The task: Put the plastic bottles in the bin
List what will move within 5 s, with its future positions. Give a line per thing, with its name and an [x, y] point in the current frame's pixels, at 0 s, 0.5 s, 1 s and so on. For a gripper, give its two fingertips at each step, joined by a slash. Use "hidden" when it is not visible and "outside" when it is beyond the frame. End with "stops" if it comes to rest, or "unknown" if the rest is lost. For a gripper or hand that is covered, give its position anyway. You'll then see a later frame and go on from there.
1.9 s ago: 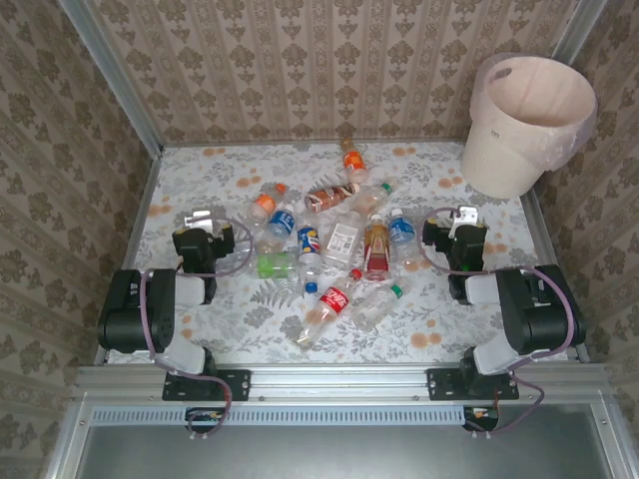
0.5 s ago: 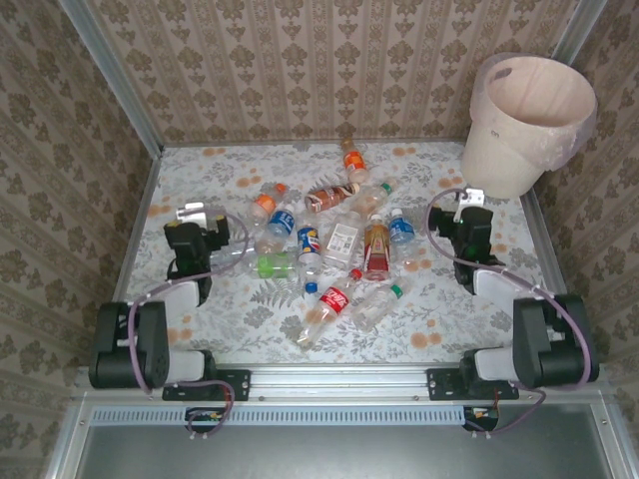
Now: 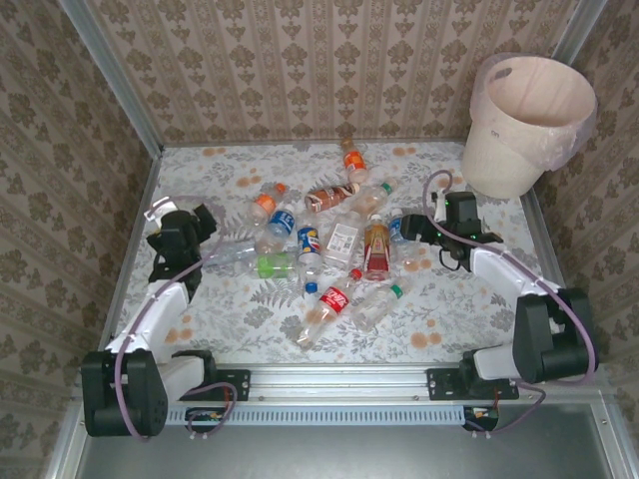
blue-label bottle with white cap: [403, 237] [403, 237] [409, 236] [444, 177] [486, 94] hidden hidden [505, 82] [498, 88] hidden hidden
cream bin with liner: [524, 125] [524, 125] [524, 125] [524, 125] [524, 125] [524, 125] [523, 125] [515, 128] [504, 133] [502, 135] [500, 137]
robot's left gripper: [163, 229]/[196, 210] [166, 236]/[197, 214] [168, 239]/[198, 217] [168, 239]/[198, 216] [168, 237]/[197, 213] [168, 237]/[196, 213] [169, 239]/[196, 214] [169, 239]/[196, 215] [170, 241]/[198, 217] [171, 243]/[198, 219] [179, 263]/[202, 234]
robot's right gripper: [406, 223]/[436, 226] [396, 235]/[421, 238] [399, 241]/[422, 243] [409, 216]/[429, 219] [478, 88]/[500, 95] [509, 64]/[531, 75] [506, 76]/[529, 85] [489, 88]/[512, 95] [471, 95]/[496, 102] [458, 94]/[484, 102] [459, 86]/[491, 94]

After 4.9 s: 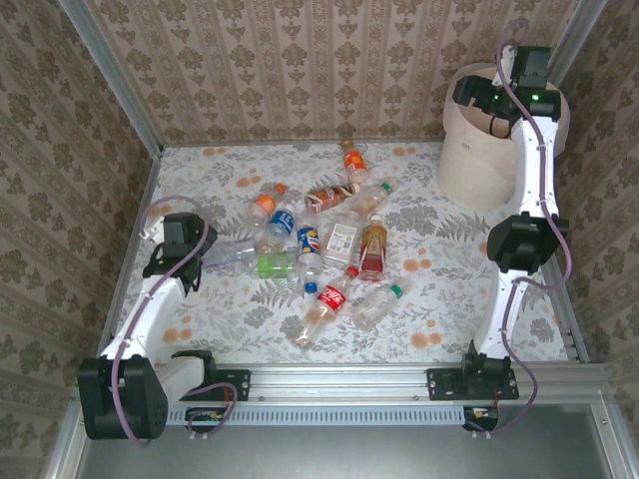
clear unlabelled bottle: [228, 254] [228, 254] [228, 254] [229, 259] [233, 249] [243, 237] [244, 231] [241, 227] [238, 222] [269, 207] [309, 189]
robot's left gripper: [175, 257]/[199, 230] [190, 280]/[204, 247] [201, 278]/[208, 245] [202, 279]/[206, 257] [198, 253]/[204, 233] [188, 230]/[202, 200] [224, 232]/[243, 208] [226, 238]/[241, 220] [221, 223]/[232, 211] [257, 178]/[272, 172] [320, 172]/[332, 172]
robot's right gripper: [459, 91]/[489, 100] [426, 82]/[466, 79] [374, 159]/[408, 151] [376, 187]/[408, 178] [376, 187]/[407, 178] [354, 203]/[383, 192] [355, 201]/[386, 189] [358, 204]/[389, 191] [359, 204]/[390, 194] [351, 212]/[378, 206] [326, 211]/[345, 202]

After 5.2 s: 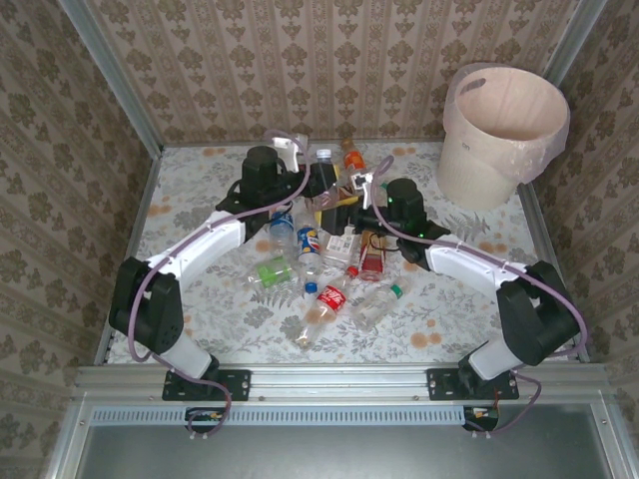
clear unlabelled bottle: [324, 182] [345, 172] [366, 162] [387, 152] [448, 117] [508, 83] hidden hidden hidden hidden hidden
robot's left gripper: [326, 170]/[337, 170] [329, 169]/[340, 168] [322, 165]/[346, 165] [285, 156]/[312, 151] [250, 178]/[278, 167] [244, 182]/[271, 168] [232, 194]/[257, 176] [232, 199]/[256, 179] [234, 202]/[257, 182] [232, 206]/[253, 184] [224, 214]/[247, 192]
robot's right gripper: [316, 214]/[335, 206] [316, 211]/[330, 208] [322, 212]/[334, 209] [372, 179]/[388, 178] [449, 116]/[470, 119] [495, 102]/[515, 108] [489, 118]/[512, 123] [487, 119]/[515, 124] [492, 104]/[526, 112] [463, 129]/[500, 142] [403, 198]/[433, 209]

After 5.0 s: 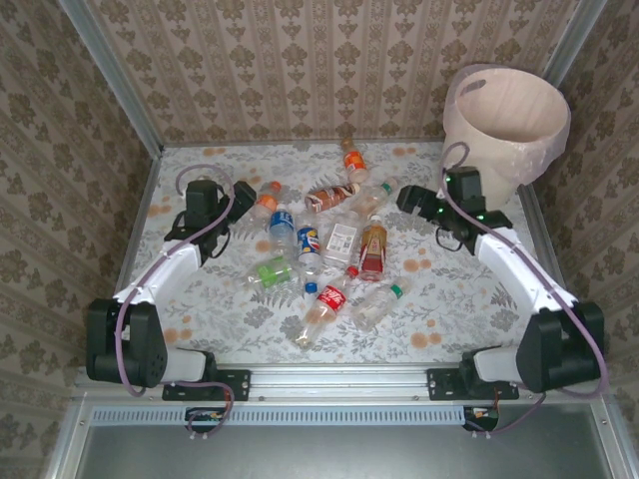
amber tea bottle with red label: [373, 249] [373, 249] [383, 247] [389, 245] [396, 237] [408, 205] [443, 151] [479, 96] [525, 92] [543, 94] [556, 97]
robot's left gripper: [224, 214]/[247, 192] [222, 215]/[246, 193] [220, 216]/[246, 195] [223, 211]/[250, 191] [223, 214]/[250, 194] [221, 214]/[247, 193] [212, 213]/[238, 190] [209, 220]/[233, 194] [216, 217]/[238, 192] stops
robot's right gripper: [404, 197]/[434, 208] [361, 244]/[393, 249] [370, 246]/[399, 251] [376, 246]/[401, 248] [382, 239]/[404, 241] [398, 203]/[420, 208] [427, 147]/[450, 151] [468, 97]/[493, 103] [515, 96]/[541, 104] [529, 98]/[555, 104] [535, 100]/[566, 106]

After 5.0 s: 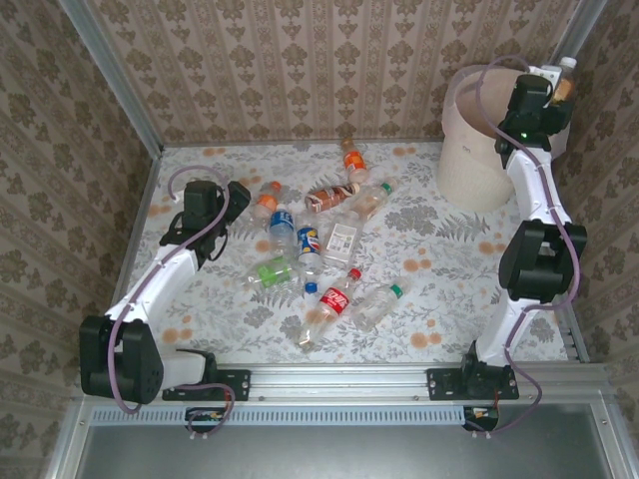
amber tea bottle with red label: [556, 97] hidden hidden [524, 145] stops
clear bottle with green neck band: [378, 304] [378, 304] [378, 304] [378, 304] [378, 304] [378, 304] [378, 304] [378, 304] [378, 301] [390, 278] [405, 242]
robot's left gripper: [217, 217]/[239, 192] [217, 219]/[239, 193] [219, 221]/[242, 197] [220, 220]/[245, 198] [222, 220]/[247, 198] [223, 222]/[247, 199] [223, 224]/[248, 202] [224, 230]/[249, 208] [225, 233]/[250, 211] [225, 229]/[250, 207] [229, 224]/[255, 203]
robot's right gripper: [535, 100]/[566, 106] [530, 107]/[564, 113] [523, 89]/[566, 100] [455, 136]/[495, 148] [418, 195]/[449, 214] [398, 271]/[420, 298] [378, 283]/[399, 313] [366, 289]/[389, 317] [369, 290]/[383, 309] [382, 266]/[396, 282] [392, 230]/[408, 240]

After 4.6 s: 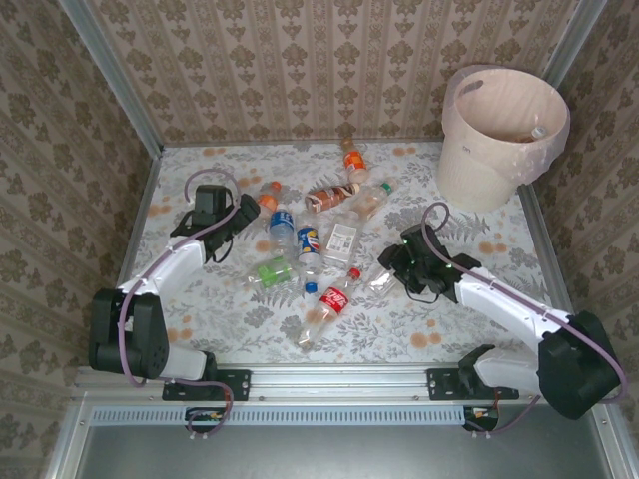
clear bottle with green neck band: [392, 272] [409, 235] [424, 185] [451, 122] [481, 89] hidden hidden hidden hidden hidden hidden
robot's left gripper: [225, 229]/[250, 207] [231, 223]/[256, 202] [238, 218]/[264, 198] [242, 217]/[268, 197] [238, 213]/[264, 193] [235, 215]/[262, 195] [233, 216]/[260, 196] [233, 221]/[259, 200] [229, 252]/[248, 221] [258, 288]/[263, 252] [265, 292]/[263, 260]
robot's right gripper: [385, 260]/[400, 274] [393, 224]/[410, 233] [412, 182]/[428, 189] [430, 117]/[449, 122] [498, 84]/[520, 95] [530, 99]/[551, 110] [512, 99]/[547, 113] [496, 95]/[537, 107] [439, 132]/[479, 135] [384, 185]/[417, 166] [355, 225]/[378, 190]

